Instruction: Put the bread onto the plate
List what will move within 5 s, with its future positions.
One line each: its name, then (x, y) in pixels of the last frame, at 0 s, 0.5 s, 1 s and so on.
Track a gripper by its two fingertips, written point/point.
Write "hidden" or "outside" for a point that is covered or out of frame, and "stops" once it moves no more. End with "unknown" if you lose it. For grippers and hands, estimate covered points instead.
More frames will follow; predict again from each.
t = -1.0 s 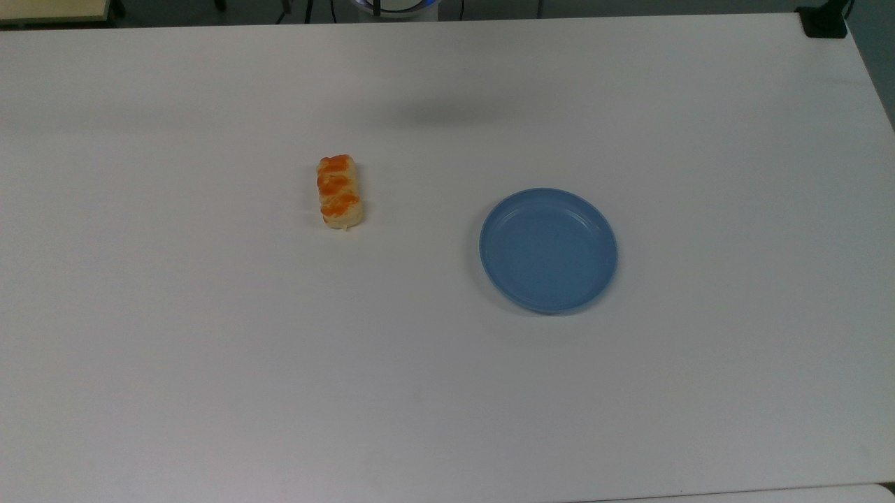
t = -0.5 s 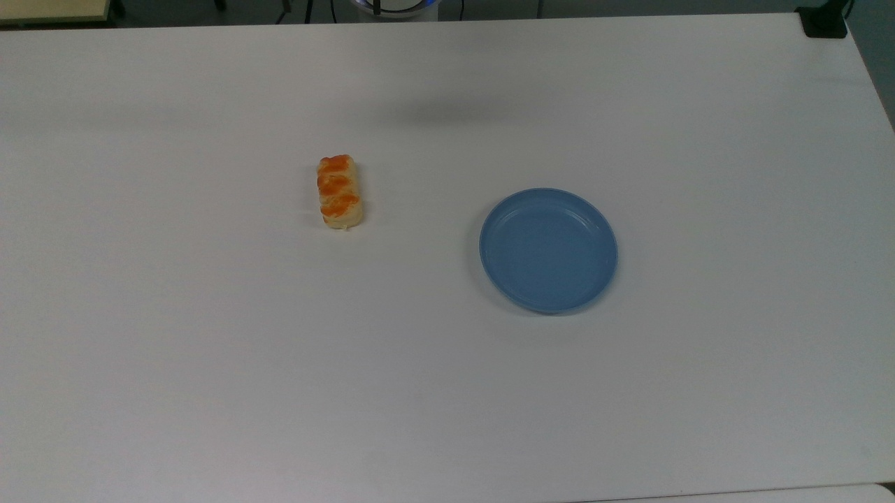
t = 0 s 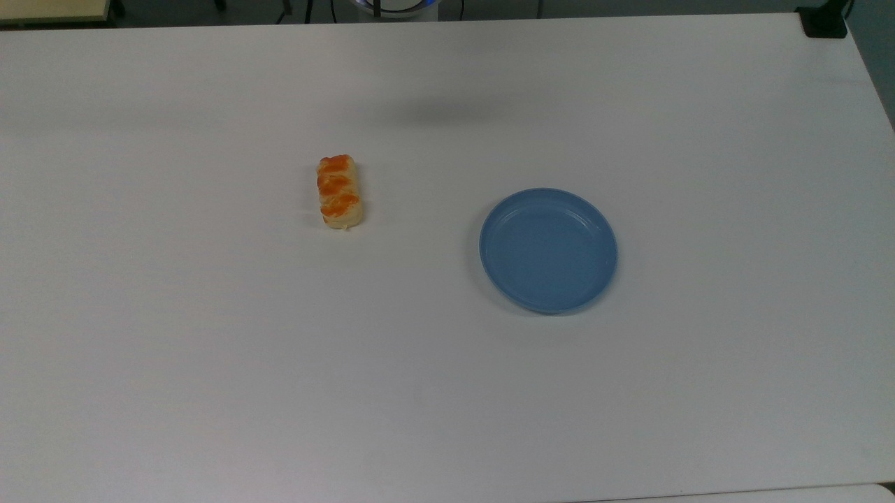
golden bread loaf: (340, 191) (340, 191) (340, 191) (340, 191) (355, 202) (465, 199) (528, 232) (548, 246) (543, 255) stops
black robot gripper: outside (277, 74)/(358, 75) (298, 160)/(364, 160) (314, 195)/(366, 194) (342, 200)/(364, 200) (450, 195)/(476, 195) (514, 224)/(538, 226) (527, 246)/(561, 247) (521, 246)/(587, 250) (440, 177)/(518, 184) (322, 49)/(410, 51)

